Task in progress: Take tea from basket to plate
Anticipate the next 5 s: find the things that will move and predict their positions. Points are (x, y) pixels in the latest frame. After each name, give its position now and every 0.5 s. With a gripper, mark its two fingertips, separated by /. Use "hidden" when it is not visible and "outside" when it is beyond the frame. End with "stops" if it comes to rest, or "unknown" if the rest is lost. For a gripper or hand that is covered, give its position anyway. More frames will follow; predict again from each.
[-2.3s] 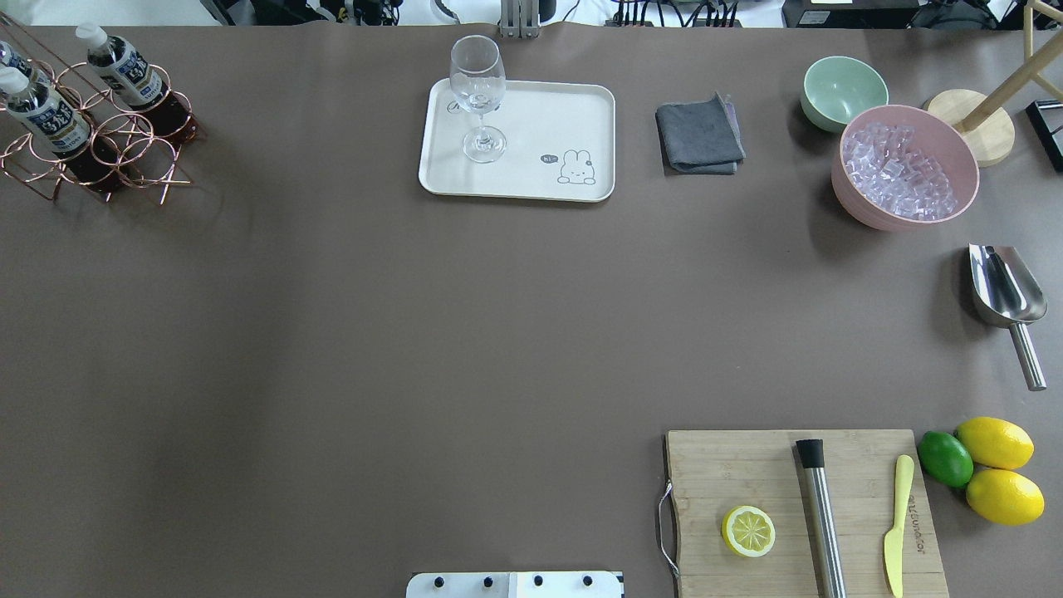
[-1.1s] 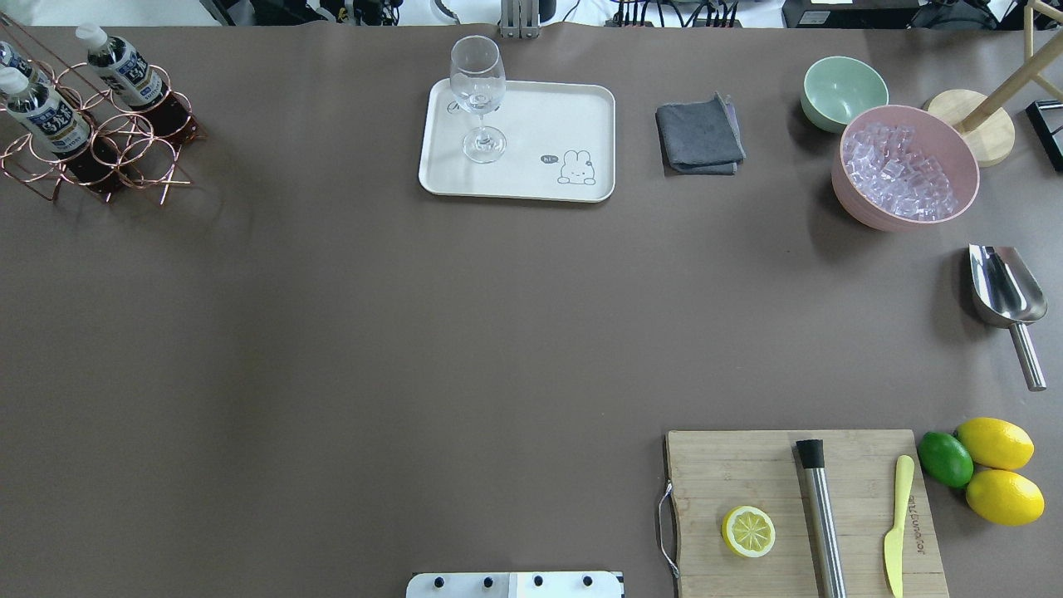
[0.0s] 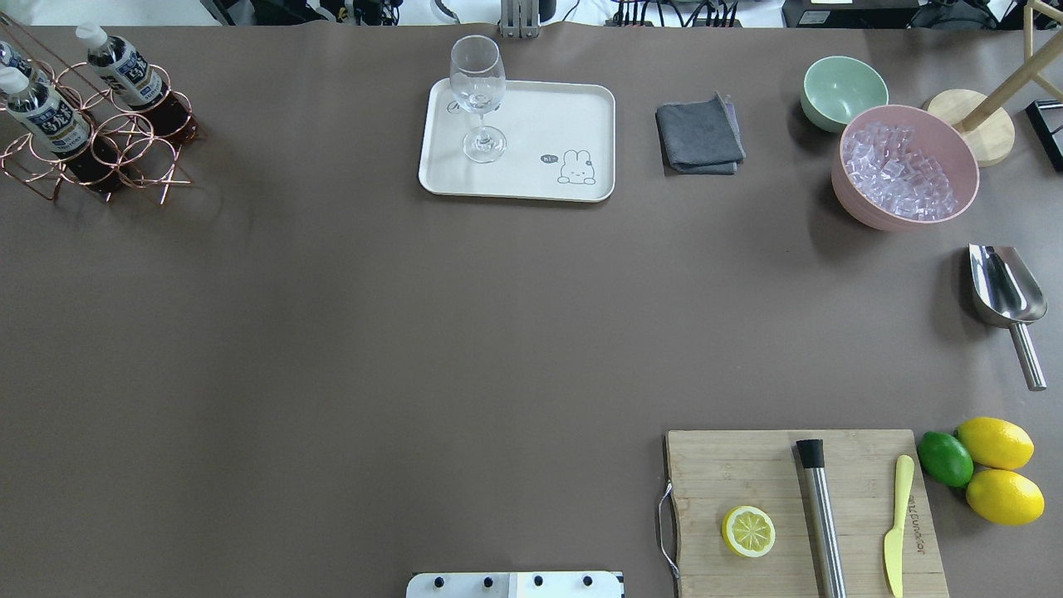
copper wire basket: (83, 121) (83, 121) (83, 121) (84, 123) (96, 134) (154, 160) (269, 212) (394, 267) (470, 321) (499, 340) (502, 343)
white-capped tea bottle: (141, 88) (141, 88) (141, 88) (141, 89) (158, 102) (225, 124) (342, 169) (463, 218) (538, 273) (567, 293) (570, 298)
white-capped tea bottle: (63, 135) (63, 135) (63, 135) (64, 137) (74, 152) (144, 181) (265, 233) (393, 287) (467, 341) (499, 361) (502, 365)
white-capped tea bottle: (30, 88) (30, 88) (30, 88) (30, 91) (34, 95) (87, 115) (199, 166) (323, 224) (397, 279) (427, 292) (431, 296)
robot's left gripper: outside outside outside outside outside (38, 36)/(34, 53) (190, 96)/(187, 114) (349, 161)/(349, 180) (445, 224)/(446, 244) (484, 262)/(486, 282) (494, 263)/(495, 282)
robot's right gripper: outside outside outside outside outside outside outside outside outside (978, 225)/(1031, 212) (843, 200)/(887, 172)

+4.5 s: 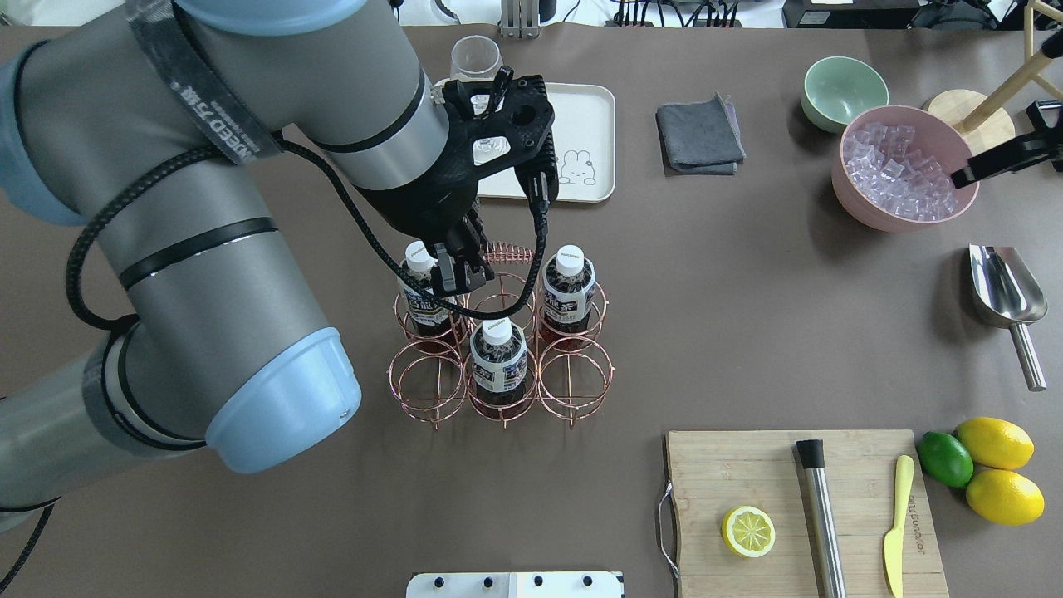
white-capped tea bottle: (568, 294) (570, 298) (571, 302) (571, 302) (571, 302) (571, 302) (571, 302) (570, 295) (569, 286) (568, 278) (580, 234)
robot's right gripper: (968, 223)/(1021, 209) (839, 199)/(882, 171) (738, 206)/(778, 172) (630, 216)/(676, 181) (576, 266)/(626, 228) (557, 299)/(609, 256) (557, 319)/(604, 275) (557, 307)/(587, 277) (558, 301)/(583, 276) (556, 275)/(576, 256) (559, 236)/(581, 216)

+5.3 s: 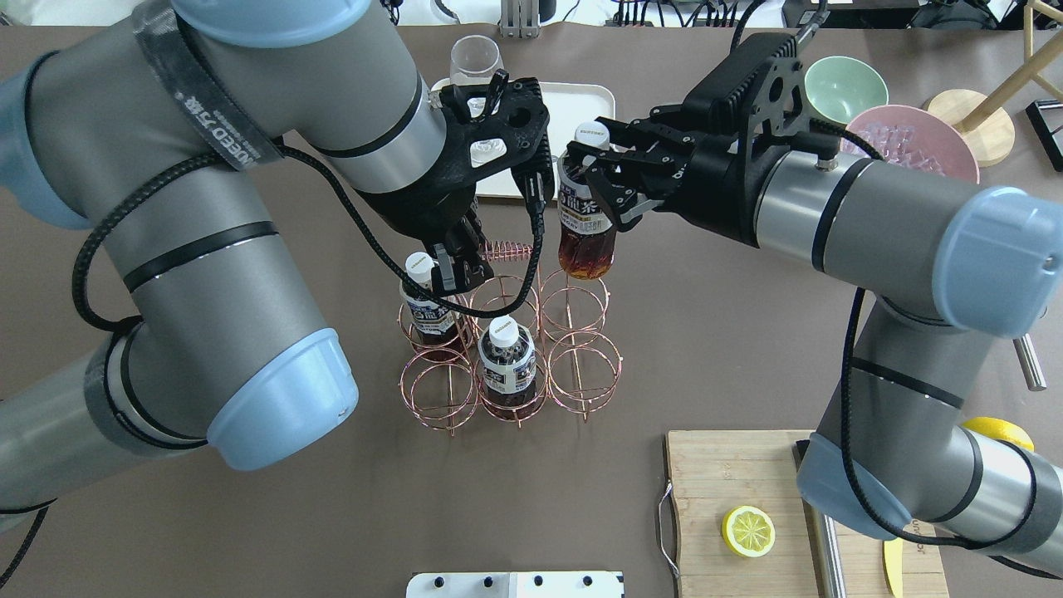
copper wire basket: (508, 341) (511, 325) (515, 309) (443, 274) (361, 235) (272, 190) (175, 138) (100, 117) (66, 126) (70, 115) (76, 117)
white-capped tea bottle: (588, 204) (655, 151) (722, 98) (683, 89) (628, 87) (582, 90) (576, 109) stops
white-capped tea bottle: (508, 365) (511, 349) (515, 333) (441, 297) (356, 258) (265, 214) (159, 159) (78, 137) (40, 143) (46, 132) (51, 132)
white-capped tea bottle: (432, 302) (432, 288) (432, 274) (360, 239) (278, 201) (190, 157) (91, 106) (21, 95) hidden (5, 88) (10, 92)
robot's left gripper: (487, 263)/(488, 283) (483, 256)/(485, 276) (476, 247)/(478, 267) (448, 207)/(450, 227) (333, 140)/(334, 159) (173, 77)/(172, 94) (34, 30)/(30, 46) outside outside outside outside
robot's right gripper: (575, 186)/(598, 166) (650, 129)/(672, 110) (735, 64)/(754, 48) (681, 21)/(701, 8) (597, 31)/(617, 20) (581, 66)/(601, 56) (573, 89)/(593, 80) (560, 101)/(607, 81) (559, 80)/(618, 52) (650, 107)/(718, 84) (893, 177)/(964, 177)

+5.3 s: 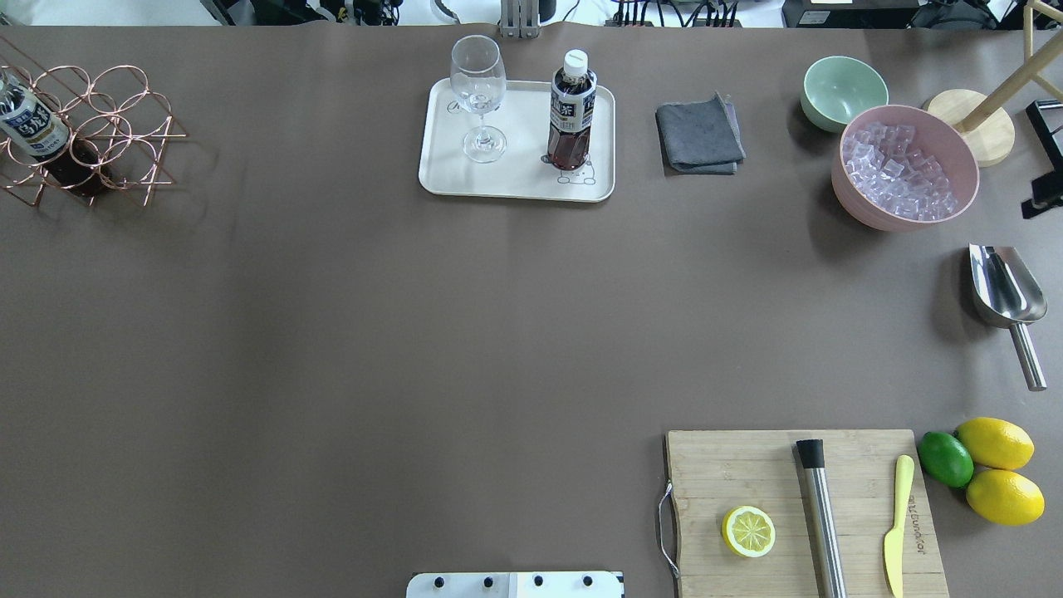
robot's right gripper: (1021, 249)/outside outside outside outside outside outside outside outside stops

